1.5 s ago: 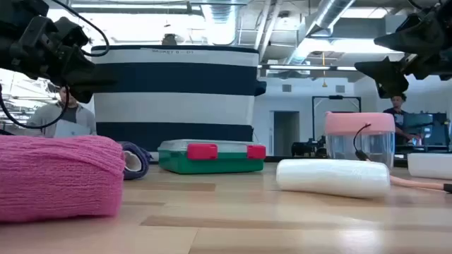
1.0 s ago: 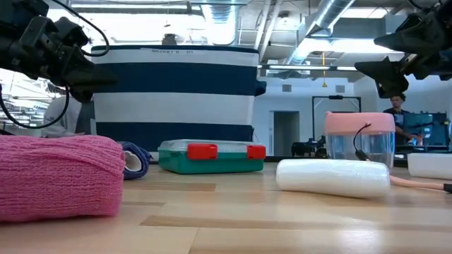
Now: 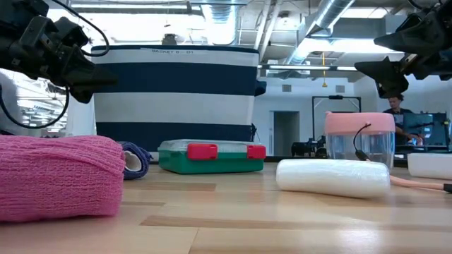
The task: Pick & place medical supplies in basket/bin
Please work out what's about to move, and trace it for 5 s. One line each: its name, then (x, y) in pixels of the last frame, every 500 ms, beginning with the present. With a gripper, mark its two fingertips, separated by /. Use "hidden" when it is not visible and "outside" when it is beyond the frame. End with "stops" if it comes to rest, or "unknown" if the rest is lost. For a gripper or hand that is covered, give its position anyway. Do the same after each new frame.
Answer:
robot's left gripper: (117, 83)/(117, 83) (117, 83)/(117, 83) (117, 83)/(117, 83) (117, 83)/(117, 83) (117, 83)/(117, 83) (117, 83)/(117, 83) (117, 83)/(117, 83) (117, 83)/(117, 83) (121, 51)/(121, 51) (117, 28)/(117, 28) (124, 54)/(124, 54)

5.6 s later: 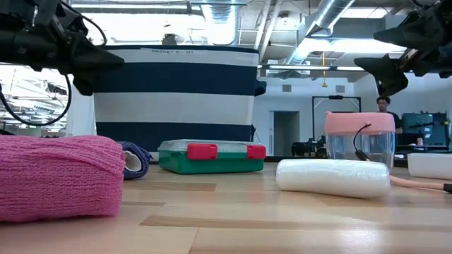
robot's left gripper: (125, 64)/(125, 64) (129, 53)/(129, 53) (125, 23)/(125, 23) outside outside (177, 1)/outside (160, 93)/(147, 90) (129, 146)/(112, 149) (124, 156)/(110, 159) (125, 152)/(125, 153) (130, 136)/(112, 136)
robot's right gripper: (374, 39)/(356, 61) (364, 37)/(352, 57) (363, 39)/(351, 60) (363, 30)/(351, 49) (379, 14)/(359, 37) (384, 11)/(361, 34) (383, 12)/(361, 36) (377, 15)/(358, 40) stops

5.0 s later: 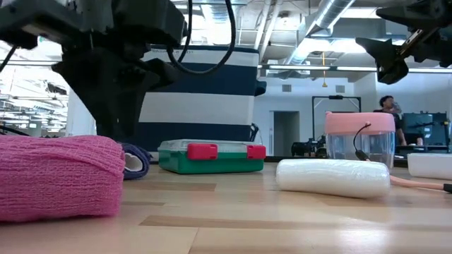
blue bandage roll: (121, 161) (121, 161) (120, 159) (142, 118) (179, 50) (201, 10) hidden hidden hidden hidden (190, 9)
robot's left gripper: (130, 136)/(112, 136) (137, 140)/(102, 146) (126, 177)/(88, 189) (155, 133)/(147, 135) (204, 15)/(203, 17) (203, 50)/(206, 51) (194, 109)/(197, 110) (199, 143)/(203, 144) (200, 139)/(205, 139) (202, 91)/(207, 91) (198, 22)/(202, 17)
robot's right gripper: (377, 15)/(358, 40) (374, 26)/(357, 49) (373, 28)/(356, 51) (373, 29)/(356, 52) (373, 29)/(356, 52) (373, 36)/(356, 58) (373, 44)/(356, 65) stops

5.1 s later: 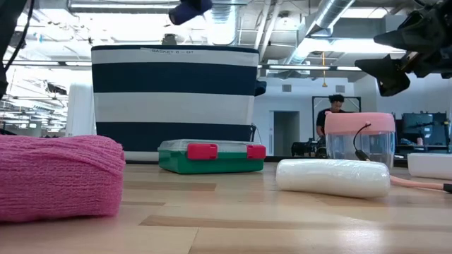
pink bandage roll: (54, 179) (54, 179) (54, 179) (54, 179) (54, 179) (54, 179) (53, 179) (52, 180) (55, 182) (76, 130) (140, 31)
robot's left gripper: (193, 15)/(198, 14) (207, 86)/(214, 85) (217, 100)/(225, 97) (208, 112)/(219, 109) (211, 53)/(221, 46) outside (102, 30)/outside (20, 162)/outside (53, 187)/(11, 194) (32, 189)/outside (199, 13)/(199, 7)
robot's right gripper: (375, 42)/(357, 63) (374, 22)/(357, 46) (374, 26)/(357, 50) (374, 27)/(357, 50) (374, 26)/(357, 49) (374, 27)/(357, 50) (375, 19)/(357, 43) stops

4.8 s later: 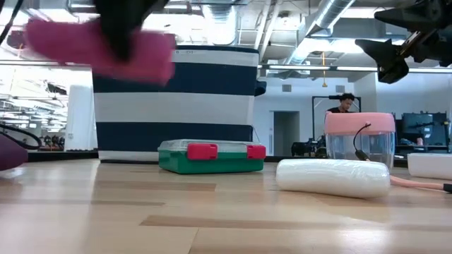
pink bandage roll: (102, 50) (196, 1) hidden hidden hidden hidden hidden hidden hidden hidden hidden
robot's left gripper: (126, 65)/(117, 61) outside (189, 47)/(196, 50) (173, 101)/(181, 103) (168, 124)/(176, 125) (171, 139)/(178, 140) (177, 140)/(184, 140) (176, 136)/(183, 136) (175, 129)/(183, 131) (175, 130)/(188, 131) (191, 90)/(203, 88)
robot's right gripper: (376, 16)/(358, 41) (376, 17)/(358, 41) (375, 21)/(357, 44) (374, 30)/(357, 52) (374, 29)/(357, 52) (374, 28)/(357, 51) (374, 28)/(357, 51) (374, 28)/(357, 50) (375, 21)/(357, 43) (375, 19)/(357, 41) (376, 17)/(358, 39)

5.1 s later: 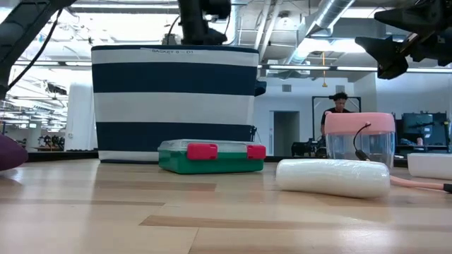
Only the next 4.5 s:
white wrapped gauze roll: (333, 178) (333, 178) (333, 178) (333, 178) (333, 178) (333, 178) (321, 175) (311, 173) (307, 173) (307, 174)
robot's left gripper: (195, 80)/(207, 79) (210, 47)/(215, 45) outside outside (330, 79)/(337, 66) (337, 125)/(346, 116) (322, 167)/(329, 169) (316, 162)/(319, 168) (303, 180)/(305, 188) (310, 177)/(311, 179)

